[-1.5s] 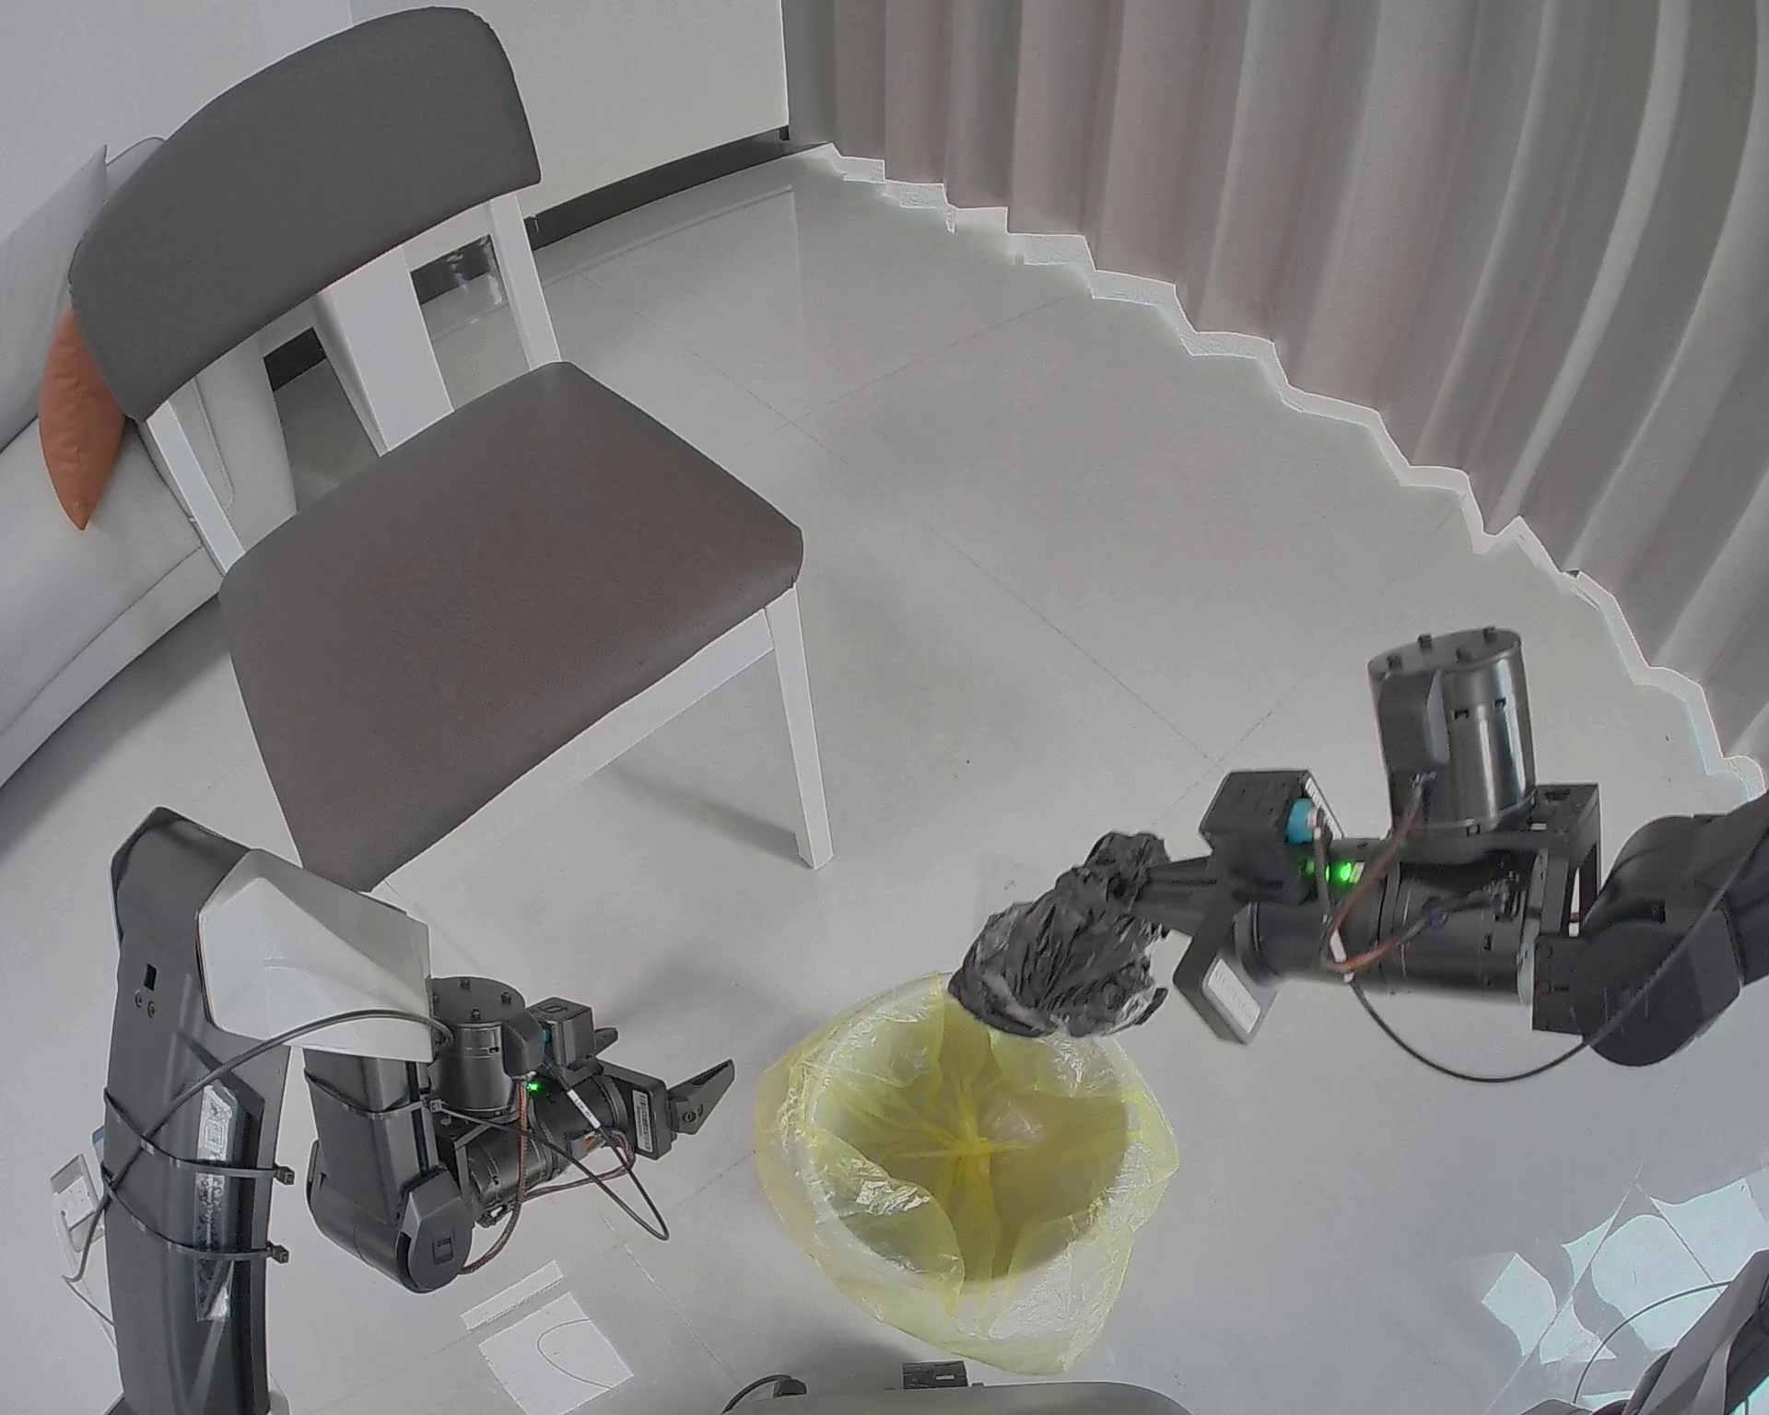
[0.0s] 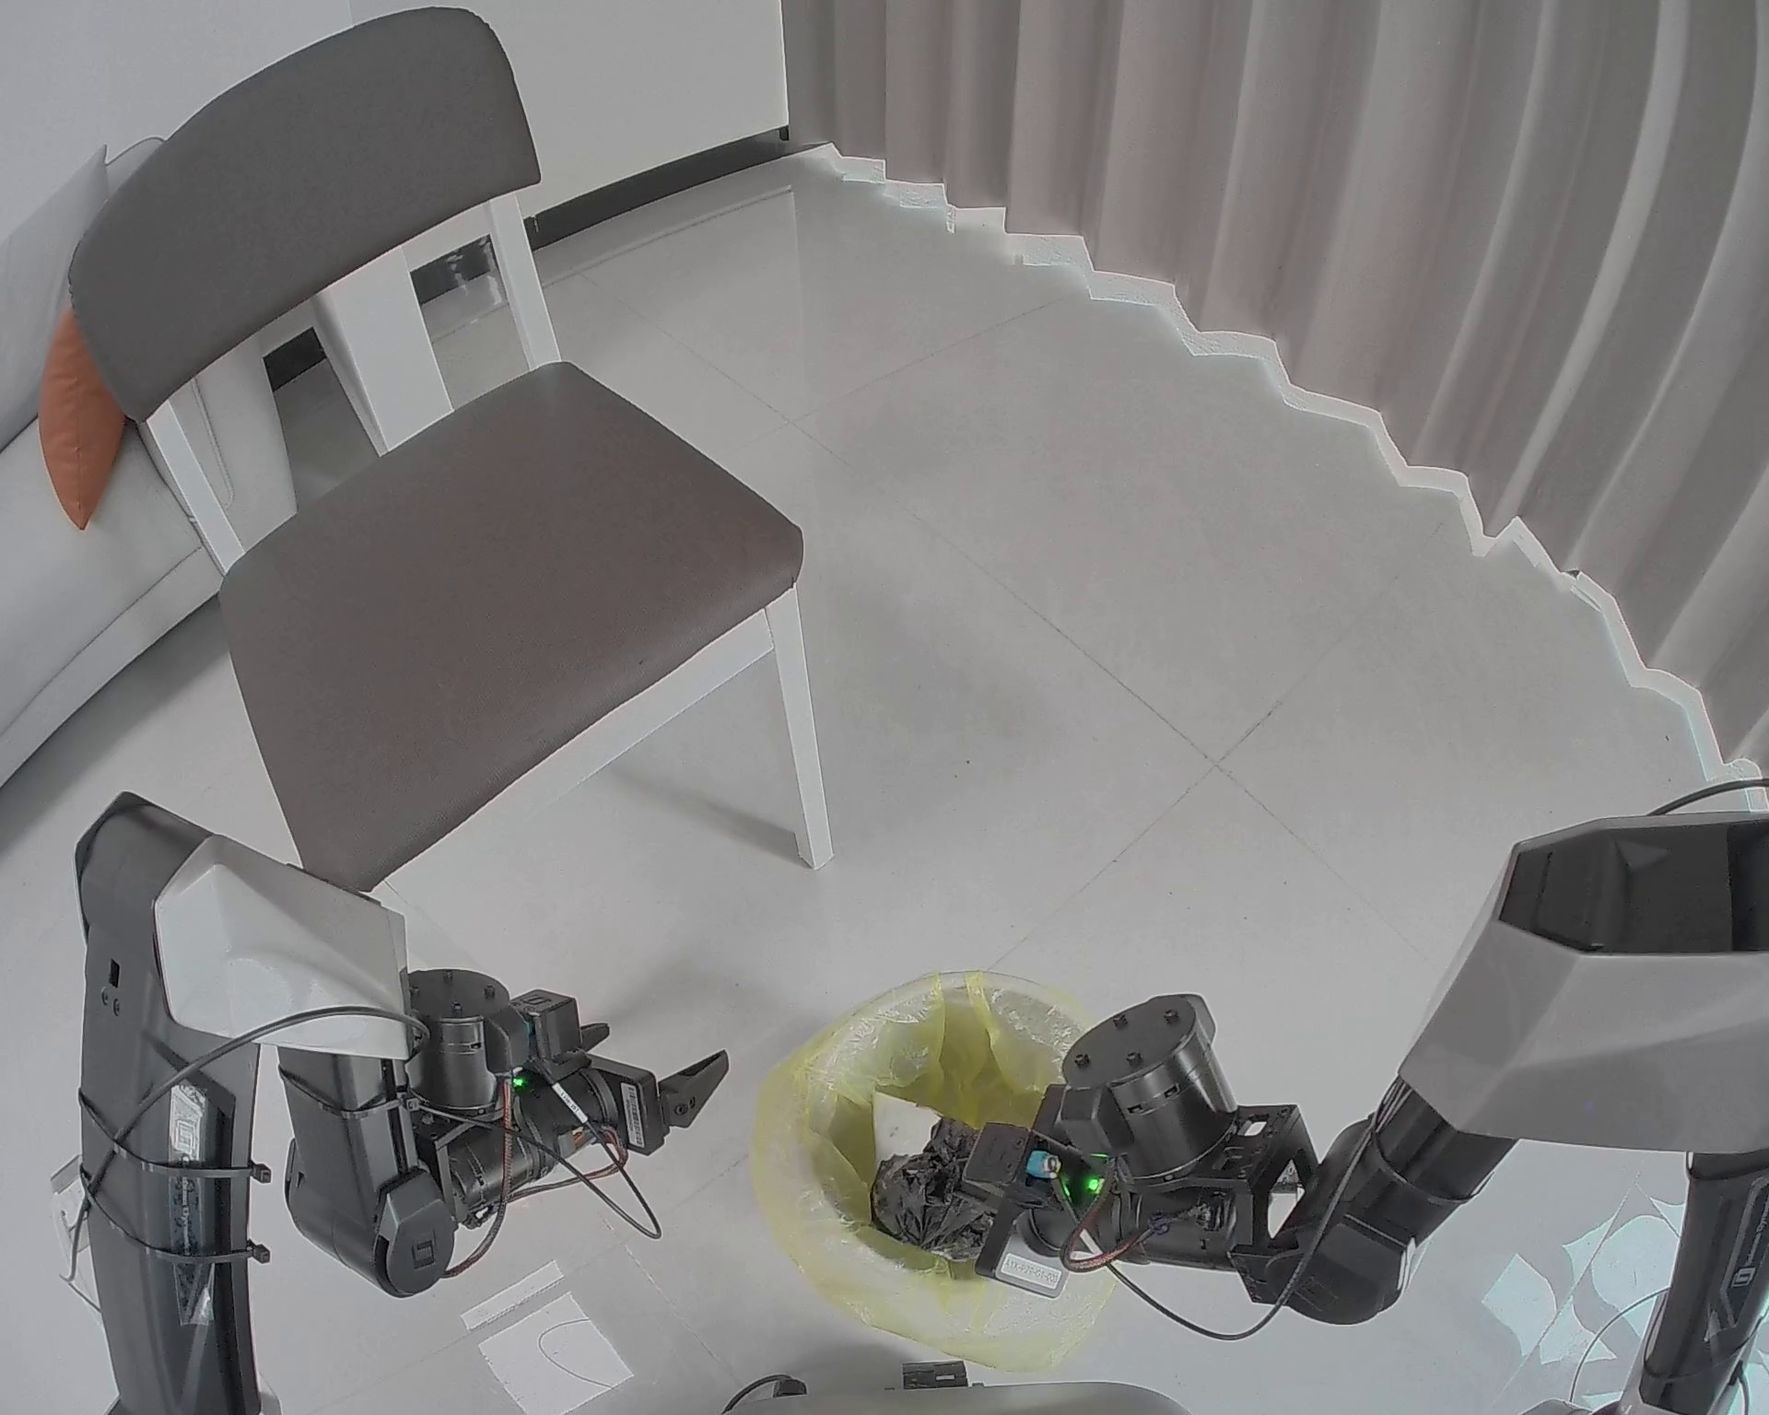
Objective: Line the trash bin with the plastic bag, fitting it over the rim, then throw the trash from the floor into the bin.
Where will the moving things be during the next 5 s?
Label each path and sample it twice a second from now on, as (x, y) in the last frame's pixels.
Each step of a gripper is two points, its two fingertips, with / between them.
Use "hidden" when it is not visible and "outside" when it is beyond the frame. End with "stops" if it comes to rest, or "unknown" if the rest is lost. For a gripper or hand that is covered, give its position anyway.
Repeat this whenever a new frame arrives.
crumpled black plastic trash: (943, 1191) (972, 1166) (971, 1168) (970, 1188) (969, 1198) stops
white paper scrap: (909, 1136) (944, 1117) (948, 1129) (948, 1142) stops
robot's left gripper: (612, 1037)/(724, 1069) (608, 1035)/(721, 1066) (606, 1034)/(719, 1064) (604, 1032)/(717, 1060) (606, 1029)/(719, 1057) (639, 1070)/(753, 1106) (691, 1094)/(803, 1135) (664, 1069)/(773, 1102) (687, 1069)/(795, 1107) (631, 1047)/(740, 1079) (552, 964)/(673, 1002)
robot's right gripper: (952, 1177)/(955, 1170) (991, 1147)/(994, 1140) (971, 1139)/(974, 1134) (977, 1159)/(985, 1143) (950, 1208)/(1008, 1094) (965, 1194)/(1029, 1071) (1186, 1111)/(1274, 995) (1279, 1094)/(1371, 986) (1279, 1101)/(1371, 992) (1288, 1074)/(1384, 967) (1358, 950)/(1475, 870)

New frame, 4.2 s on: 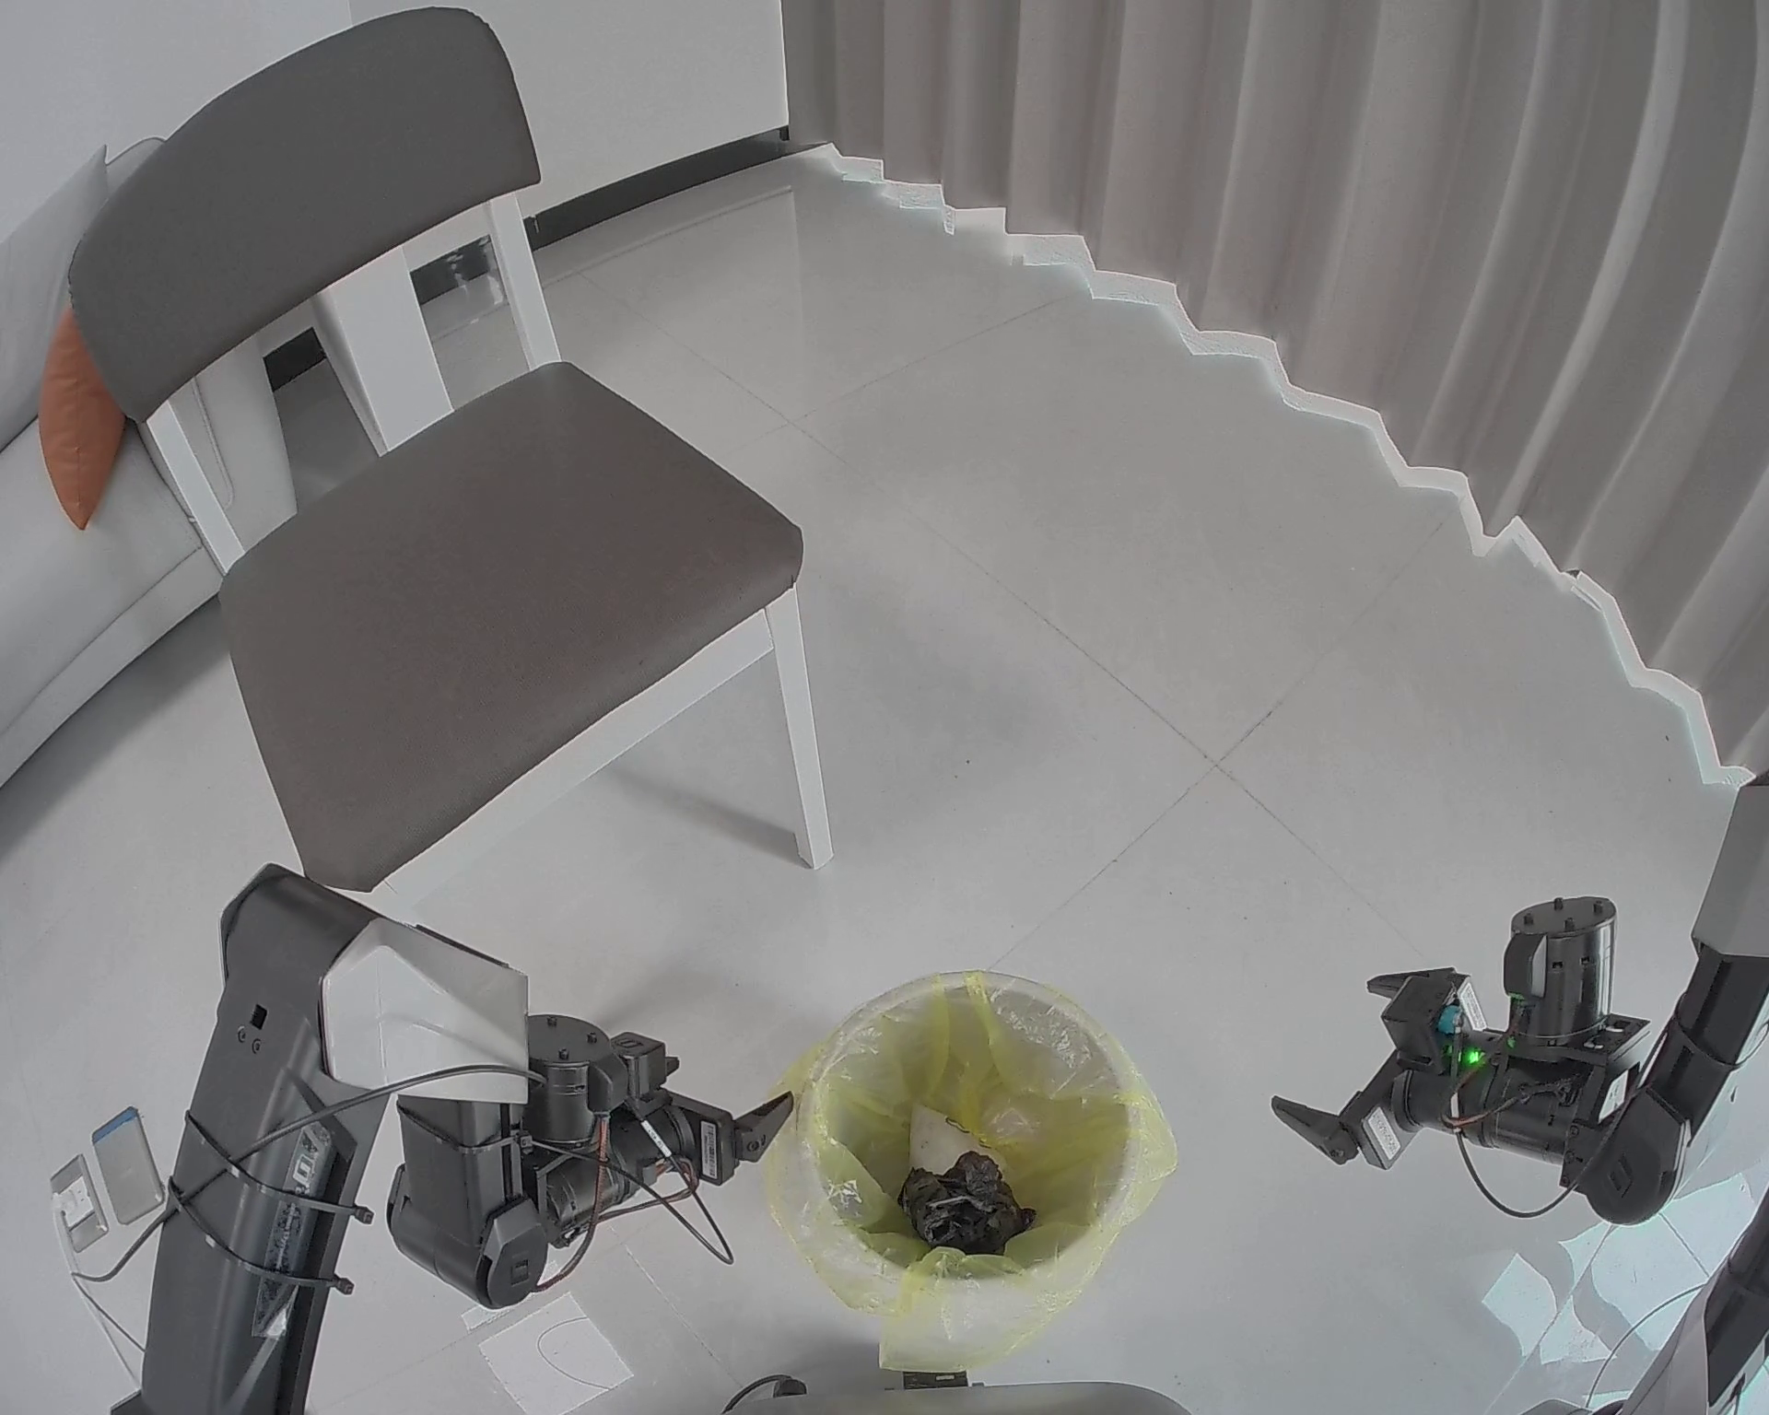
robot's left gripper: (680, 1069)/(788, 1106) (604, 1021)/(716, 1053) (500, 940)/(627, 985) (345, 962)/(474, 1027) (155, 1045)/(259, 1139) (34, 1107)/(123, 1215) (83, 1178)/(199, 1247) (90, 1193)/(214, 1253) stops
robot's right gripper: (1279, 1098)/(1372, 989) (1303, 1046)/(1405, 943) (1413, 889)/(1533, 834) (1572, 949)/(1677, 899) (1658, 1138)/(1749, 1086) (1719, 1140)/outside (1703, 1150)/outside (1705, 1147)/outside (1694, 1160)/outside (1721, 1132)/outside (1685, 1168)/outside

